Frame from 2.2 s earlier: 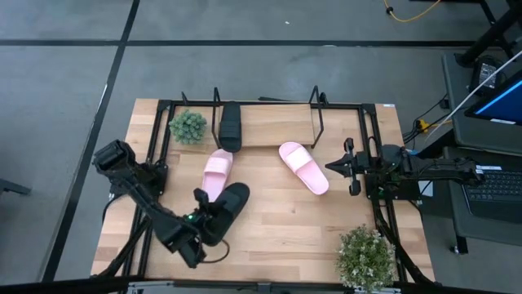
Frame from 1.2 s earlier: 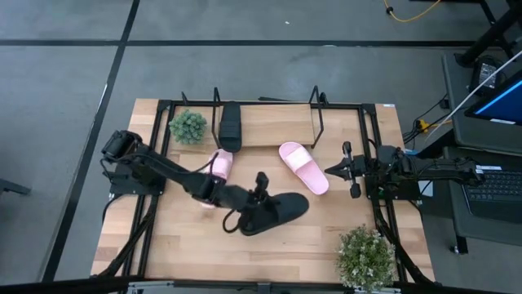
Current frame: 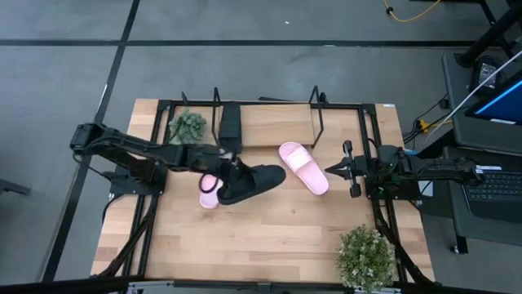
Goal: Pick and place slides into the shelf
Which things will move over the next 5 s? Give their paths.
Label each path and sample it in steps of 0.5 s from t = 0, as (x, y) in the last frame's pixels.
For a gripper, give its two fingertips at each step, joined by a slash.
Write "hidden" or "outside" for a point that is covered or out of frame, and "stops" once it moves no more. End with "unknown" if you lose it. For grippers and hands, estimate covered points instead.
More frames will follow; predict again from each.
black slide: (251, 184) (241, 186) (240, 186) (240, 180) stops
robot's left gripper: (257, 172)/(257, 172) (245, 176)/(245, 176) (244, 176)/(244, 176) (245, 172)/(245, 172) (245, 167)/(245, 167) (247, 168)/(247, 168) (246, 169)/(246, 169) (247, 169)/(247, 169) (247, 170)/(246, 170) (247, 167)/(247, 167) (247, 161)/(246, 167)
robot's right gripper: (325, 171)/(325, 171) (321, 165)/(321, 165) (298, 162)/(298, 162) (275, 157)/(274, 154) (266, 161)/(264, 156) (265, 170)/(263, 165) (259, 173)/(257, 168) (258, 176)/(256, 173) stops

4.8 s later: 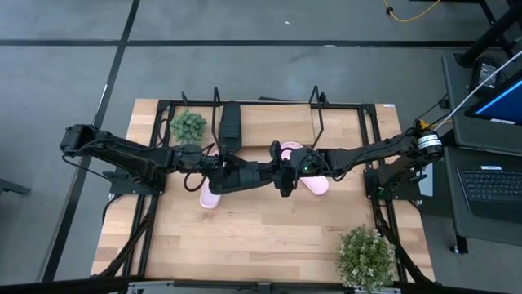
black slide: (242, 177) (242, 180) (242, 176) (248, 152) (253, 136) (257, 130) (262, 124) (263, 121) (260, 122) (257, 122) (253, 123)
robot's left gripper: (247, 162)/(247, 166) (246, 163)/(245, 169) (236, 163)/(236, 170) (229, 170)/(228, 177) (227, 173)/(226, 181) (226, 175)/(226, 183) (229, 178)/(228, 186) stops
robot's right gripper: (257, 172)/(257, 172) (258, 172)/(258, 172) (258, 172)/(258, 172) (265, 148)/(265, 148) (273, 126)/(273, 126) (278, 121)/(278, 121) (276, 121)/(276, 121) (272, 120)/(272, 120) (270, 121)/(270, 120) (268, 120)/(268, 120) (264, 125)/(264, 125)

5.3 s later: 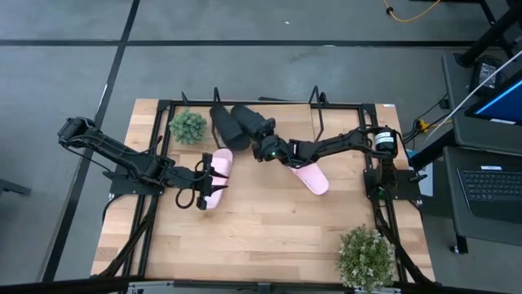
robot's right gripper: (258, 130)/(258, 130) (253, 129)/(253, 129) (254, 131)/(254, 130) (254, 136)/(254, 133) (256, 138)/(255, 133) (263, 131)/(262, 125) (260, 137)/(259, 130) (261, 136)/(260, 129) (261, 140)/(260, 133) stops

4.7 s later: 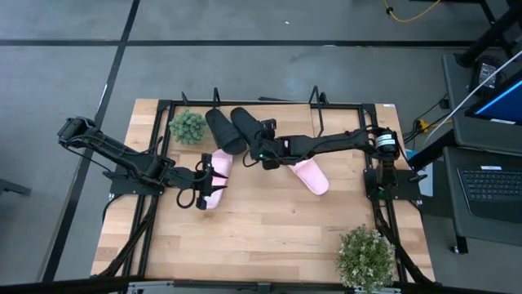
robot's left gripper: (228, 179)/(227, 186) (228, 179)/(227, 186) (229, 173)/(229, 180) (230, 156)/(231, 163) (234, 144)/(235, 151) (235, 142)/(236, 148) (235, 143)/(236, 149) (234, 142)/(236, 148) (231, 135)/(233, 141) (230, 135)/(232, 140) (230, 137)/(230, 137)
robot's right gripper: (262, 141)/(261, 136) (263, 137)/(263, 136) (281, 138)/(281, 138) (285, 159)/(285, 159) (288, 162)/(288, 161) stops

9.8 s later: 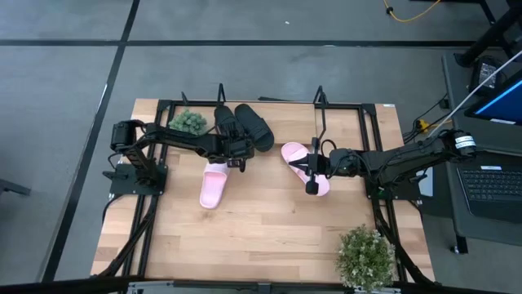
black slide: (254, 127) (254, 127) (255, 128) (258, 130) (262, 132) (264, 132) stops
black slide: (229, 129) (228, 127) (229, 127) (232, 128) (238, 130) (240, 129) stops
robot's left gripper: (237, 134)/(238, 141) (233, 128)/(235, 134) (235, 133)/(235, 133) (241, 140)/(241, 140) (242, 139)/(242, 139) (248, 139)/(248, 139) (246, 137)/(246, 139) (245, 135)/(245, 139) (246, 136)/(245, 143) (245, 131)/(246, 139) (233, 132)/(236, 141)
robot's right gripper: (289, 164)/(289, 164) (289, 164)/(289, 164) (289, 164)/(289, 164) (289, 164)/(289, 164) (289, 164)/(289, 164) (289, 164)/(289, 164) (289, 164)/(289, 164) (289, 164)/(289, 164) (289, 164)/(289, 164) (289, 165)/(289, 164) (293, 153)/(293, 152)

